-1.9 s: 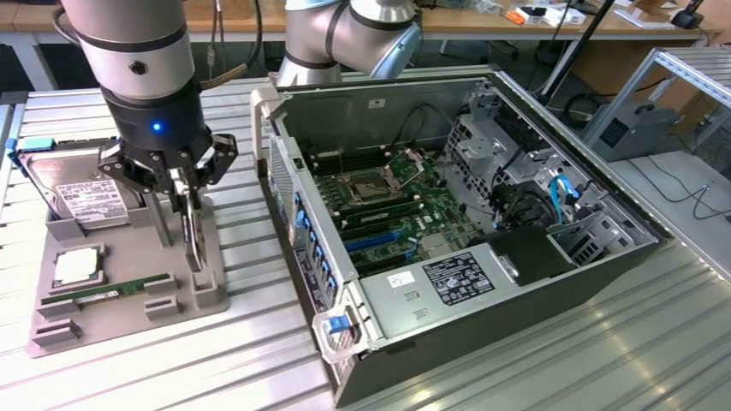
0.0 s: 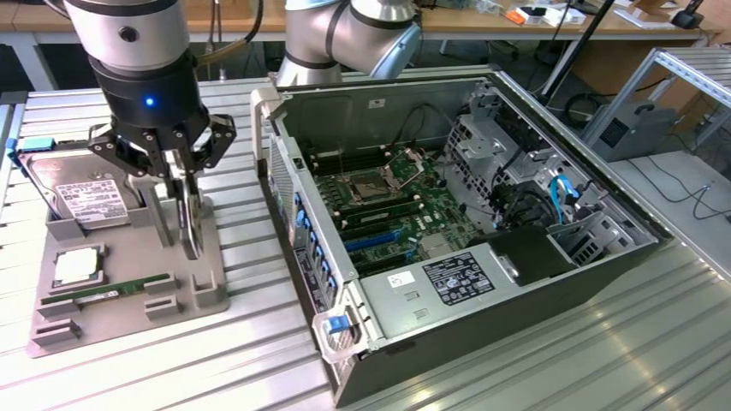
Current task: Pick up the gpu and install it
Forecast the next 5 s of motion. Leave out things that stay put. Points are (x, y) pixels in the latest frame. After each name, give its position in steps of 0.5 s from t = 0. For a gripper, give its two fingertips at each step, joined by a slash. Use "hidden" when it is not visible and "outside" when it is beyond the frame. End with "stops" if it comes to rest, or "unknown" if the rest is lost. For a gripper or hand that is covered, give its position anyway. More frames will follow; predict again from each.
graphics card: (188, 216) (187, 211) (186, 207) (185, 204) (184, 200) (183, 196) (182, 192) (181, 188) (180, 185) (179, 181) (177, 177)
gripper: (190, 188)/(174, 190) (189, 184)/(173, 186) (188, 180)/(172, 182) (187, 176)/(171, 178) (187, 172)/(170, 174) (186, 169)/(169, 171) (185, 166)/(168, 168) (184, 162)/(167, 164) (183, 158)/(166, 160) (182, 154)/(165, 156) (181, 150)/(164, 152)

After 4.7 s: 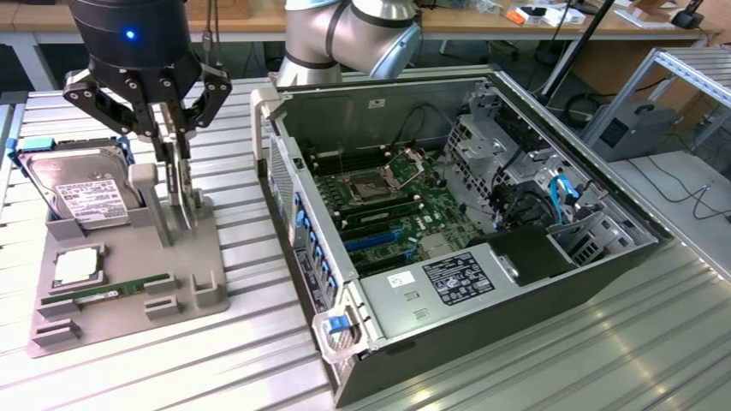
graphics card: (178, 179) (177, 176) (176, 172) (175, 168) (173, 165) (172, 160) (171, 156) (170, 151) (169, 146) (168, 141) (166, 136)
gripper: (182, 152)/(164, 154) (181, 148)/(163, 150) (180, 144)/(162, 146) (179, 141)/(161, 143) (179, 138)/(161, 140) (178, 135)/(160, 137) (177, 130)/(158, 131) (176, 124)/(157, 126) (174, 116)/(154, 117) (172, 110)/(153, 111) (171, 105)/(151, 107)

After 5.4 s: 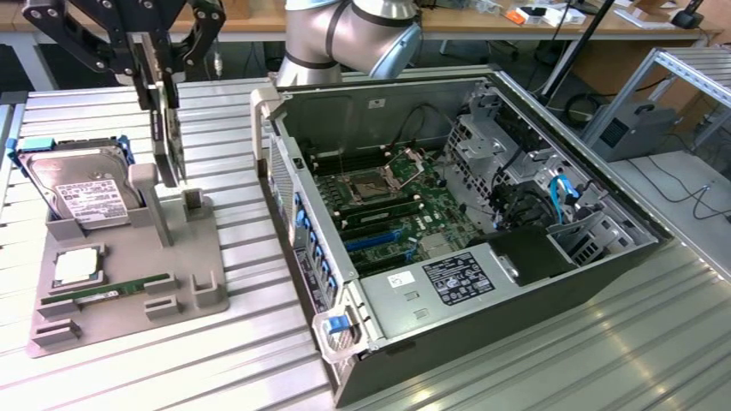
graphics card: (166, 132) (165, 128) (163, 124) (162, 120) (162, 116) (161, 112) (160, 109) (159, 104) (157, 98) (155, 92) (153, 87)
gripper: (170, 100)/(150, 101) (169, 96)/(149, 98) (168, 91)/(147, 92) (167, 85)/(146, 86) (166, 82)/(145, 82) (165, 77)/(144, 78) (164, 74)/(143, 74) (162, 67)/(141, 68) (161, 61)/(139, 61) (160, 56)/(138, 57) (158, 47)/(135, 48)

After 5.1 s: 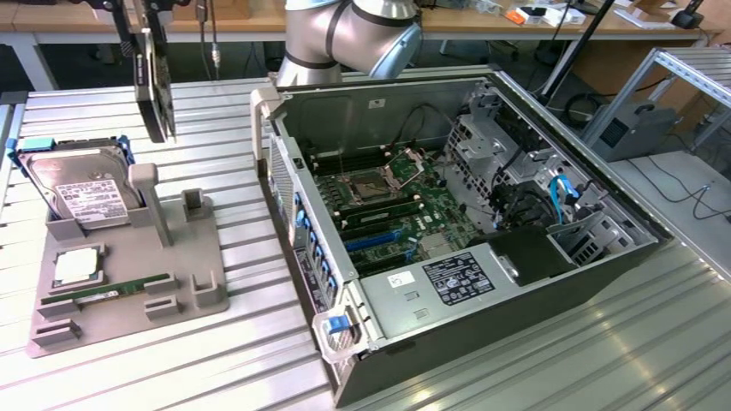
graphics card: (153, 86) (141, 91) (145, 92) (160, 91) (174, 90) (181, 89) (186, 89) (189, 89) (191, 89) (194, 89) (197, 89)
gripper: (158, 46)/(135, 47) (143, 51)/(119, 50) (150, 53)/(127, 53) (171, 54)/(148, 53) (182, 54)/(160, 53) (188, 54)/(166, 53) (191, 54)/(170, 54) (194, 54)/(172, 54) (196, 54)/(175, 54) stops

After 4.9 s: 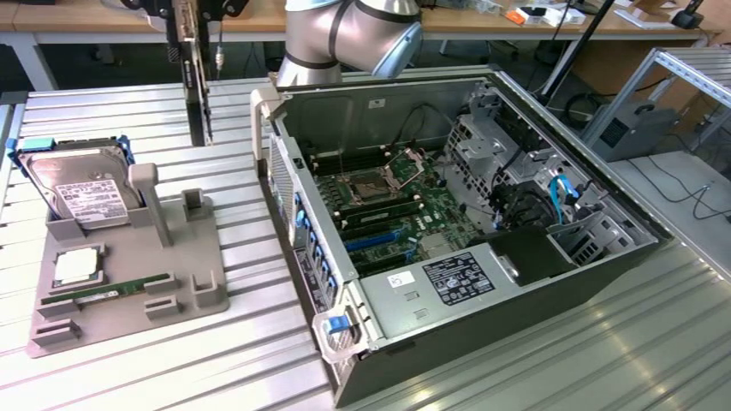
graphics card: (196, 89) (201, 89) (206, 90) (210, 90) (214, 91) (216, 92) (221, 93) (227, 95) (233, 96) (240, 98) (247, 99)
gripper: (201, 55)/(179, 54) (206, 56)/(185, 55) (212, 57)/(191, 56) (215, 58)/(194, 57) (218, 59)/(197, 58) (220, 59)/(200, 59) (224, 61)/(204, 61) (228, 64)/(208, 64) (231, 67)/(211, 67) (236, 71)/(217, 71) (250, 71)/(231, 71)

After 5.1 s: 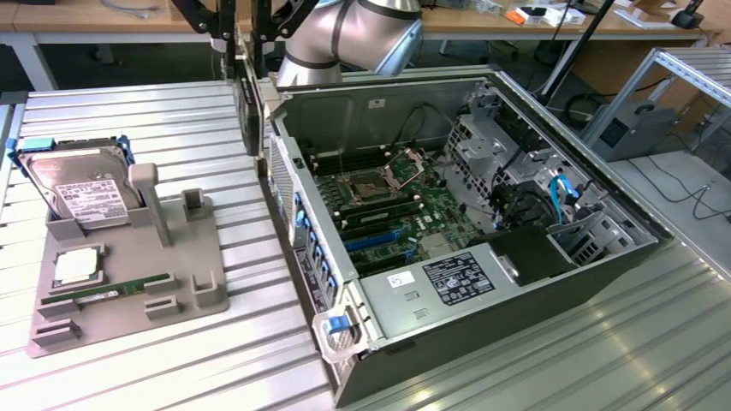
graphics card: (248, 99) (260, 100) (272, 100) (282, 101) (291, 103) (300, 104) (310, 104) (316, 104) (322, 106) (328, 107) (336, 109)
gripper: (253, 71)/(234, 71) (264, 72)/(246, 71) (276, 72)/(258, 72) (287, 73)/(269, 72) (295, 73)/(279, 73) (304, 74)/(288, 74) (312, 75)/(295, 75) (317, 76)/(301, 75) (322, 77)/(306, 77) (329, 79)/(313, 79) (336, 81)/(320, 81)

